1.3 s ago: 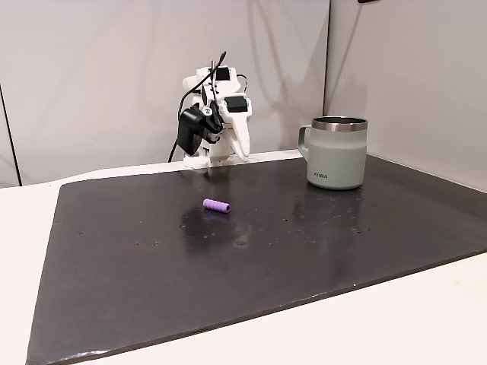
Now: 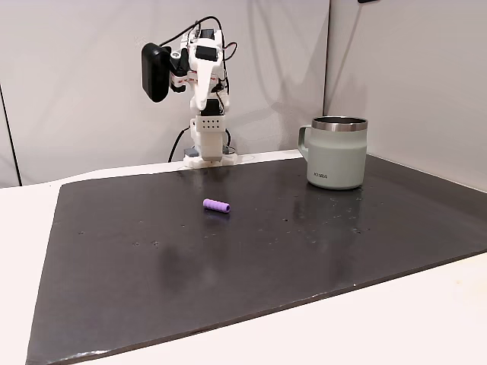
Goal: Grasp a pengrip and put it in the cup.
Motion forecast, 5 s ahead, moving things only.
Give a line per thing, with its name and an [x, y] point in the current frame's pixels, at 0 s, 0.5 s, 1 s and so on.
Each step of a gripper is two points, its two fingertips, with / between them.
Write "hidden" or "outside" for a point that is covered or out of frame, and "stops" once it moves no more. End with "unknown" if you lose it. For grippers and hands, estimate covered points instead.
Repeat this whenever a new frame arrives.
purple pen grip: [217, 206] [217, 206] [217, 206] [217, 206] [218, 204] [220, 202] [246, 160] [275, 121] [307, 99] hidden hidden
white robot gripper: [201, 109]/[202, 110] [182, 111]/[183, 111] [182, 147]/[186, 146] [199, 182]/[205, 178] [209, 195]/[213, 189] [218, 208]/[221, 201] [247, 164]/[246, 159] [279, 124]/[275, 121] [319, 100]/[309, 99] [354, 92]/[328, 101] [375, 87]/[339, 102]

